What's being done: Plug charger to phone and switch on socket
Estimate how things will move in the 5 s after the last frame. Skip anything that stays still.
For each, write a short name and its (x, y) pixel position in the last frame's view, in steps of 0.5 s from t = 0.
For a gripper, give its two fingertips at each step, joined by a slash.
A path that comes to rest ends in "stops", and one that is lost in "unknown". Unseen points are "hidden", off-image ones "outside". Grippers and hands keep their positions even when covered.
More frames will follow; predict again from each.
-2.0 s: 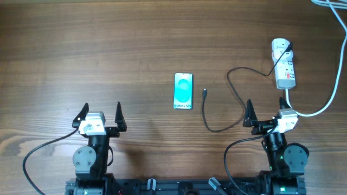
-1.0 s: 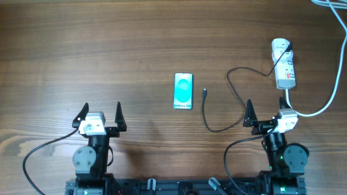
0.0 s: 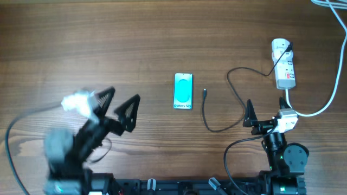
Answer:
blue-screen smartphone: (183, 91) (183, 91) (183, 91) (183, 91) (183, 91) (183, 91) (183, 91) (193, 84) (202, 71) (190, 62) (178, 52)
robot's left gripper: (115, 89)/(138, 97) (148, 91)/(176, 83) (169, 82)/(195, 80) (171, 90)/(195, 90) (173, 90)/(196, 91) (172, 90)/(196, 91) (176, 90)/(193, 91) (183, 82)/(200, 76) (200, 72)/(208, 57) (179, 55)/(181, 34) (170, 52)/(170, 30)

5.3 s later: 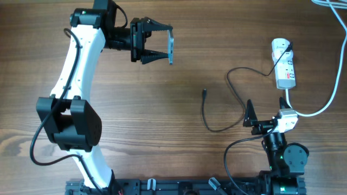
robot's right gripper: (250, 100)/(280, 98) (250, 100)/(280, 98) (250, 100)/(280, 98) (250, 100)/(280, 98) (250, 99)/(275, 99) (264, 99)/(274, 92) (226, 81)/(241, 91) (208, 78)/(241, 78) (171, 79)/(205, 72) (162, 54)/(183, 53) (170, 48)/(180, 48)

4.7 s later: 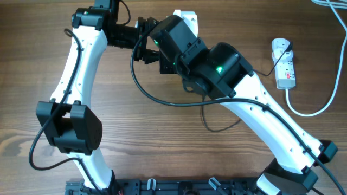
blue-screen smartphone: hidden hidden hidden hidden hidden hidden (171, 50) (152, 62) (136, 71) (133, 73) (133, 73)
robot's left gripper: (172, 54)/(175, 33) (172, 54)/(175, 32) (171, 58)/(176, 27) (172, 50)/(175, 34) (173, 46)/(174, 38) (173, 42)/(173, 42) (168, 48)/(168, 48) (145, 60)/(145, 60) (128, 69)/(129, 69) stops
robot's right gripper: (165, 50)/(182, 50) (172, 47)/(179, 47) (176, 47)/(177, 47) (178, 43)/(178, 44) (179, 44)/(179, 45) (177, 36)/(181, 55) (236, 46)/(267, 61) (206, 90)/(231, 96) (202, 99)/(212, 100) (202, 97)/(210, 98) (204, 98)/(209, 98)

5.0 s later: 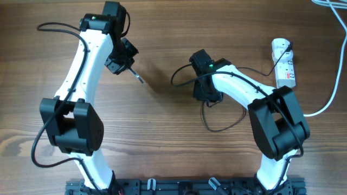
blue-screen smartphone: (133, 73) (133, 73) (133, 73) (133, 73) (157, 61) (180, 49) (192, 44) (196, 44) stops
black charger cable: (236, 94) (236, 94) (236, 94) (236, 94) (233, 94) (231, 94) (228, 93) (226, 92) (226, 90) stops
robot's left gripper: (128, 68)/(128, 67) (128, 68)/(128, 67) (128, 68)/(128, 67) (128, 68)/(128, 68) (145, 56)/(146, 55) (194, 55)/(194, 55) (188, 45)/(189, 45) (192, 47)/(192, 47) stops
robot's right gripper: (204, 98)/(209, 98) (204, 98)/(208, 98) (203, 99)/(208, 100) (205, 100)/(207, 100) (201, 104)/(201, 104) (190, 103)/(191, 103) (192, 96)/(192, 96) (187, 92)/(187, 92) (191, 87)/(192, 87) stops

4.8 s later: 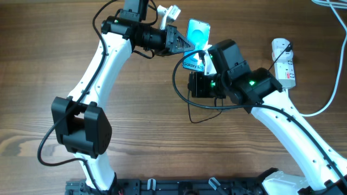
blue-screen smartphone: (196, 45) (196, 45) (195, 45) (194, 47) (194, 49) (193, 52) (202, 53) (194, 61) (190, 66) (187, 71) (186, 74)
black charger cable: (226, 88) (225, 88) (225, 88) (225, 88) (224, 90) (224, 91) (224, 91) (226, 93) (226, 95) stops
robot's left gripper: (193, 47)/(193, 47) (193, 48)/(193, 48) (192, 48)/(193, 48) (190, 48)/(191, 48) (189, 50)/(189, 50) (190, 53)/(190, 53) (199, 55)/(199, 55) (193, 60)/(193, 59) (187, 64)/(187, 64) (189, 72)/(189, 71) (178, 78)/(185, 76)
robot's right gripper: (190, 86)/(190, 86) (190, 84)/(191, 84) (190, 84)/(190, 84) (189, 81)/(189, 81) (188, 75)/(192, 75) (214, 73)/(239, 82) (223, 77)/(249, 87) (225, 79)/(251, 90) (224, 80)/(251, 90) (219, 82)/(245, 93) (219, 85)/(245, 95)

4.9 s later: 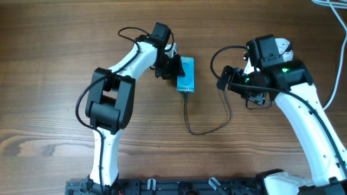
robot's left gripper: (179, 77)/(185, 75) (159, 67)/(168, 64) (105, 53)/(133, 43) stops
robot's right gripper: (219, 84)/(245, 94) (236, 81)/(263, 92) (313, 50)/(338, 70) (297, 64)/(315, 82) (294, 61)/(310, 80) (293, 62)/(309, 80) (292, 61)/(308, 80) (290, 63)/(306, 81) (292, 68)/(314, 87) (263, 78)/(293, 87) (259, 96)/(290, 100)

